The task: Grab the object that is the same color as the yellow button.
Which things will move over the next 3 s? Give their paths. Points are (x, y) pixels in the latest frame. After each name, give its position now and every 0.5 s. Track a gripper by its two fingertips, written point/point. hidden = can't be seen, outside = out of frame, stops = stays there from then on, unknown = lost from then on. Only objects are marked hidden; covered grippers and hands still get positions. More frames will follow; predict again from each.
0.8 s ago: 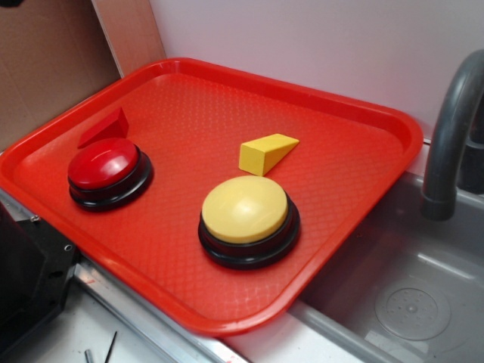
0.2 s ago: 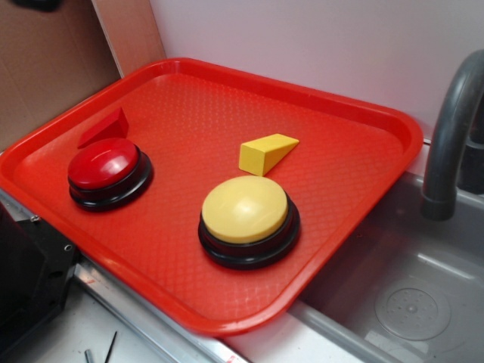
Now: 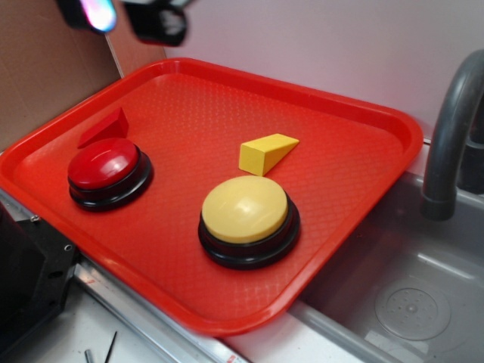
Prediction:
yellow wedge block: (265, 153) (265, 153) (265, 153) (265, 153) (248, 116) (226, 69) (204, 23)
robot's right gripper: (122, 38)/(179, 44) (159, 58)/(225, 59) (216, 95)/(270, 109) (247, 145)/(295, 163) (261, 157)/(304, 172) (235, 154)/(272, 168) (197, 19)/(239, 28)

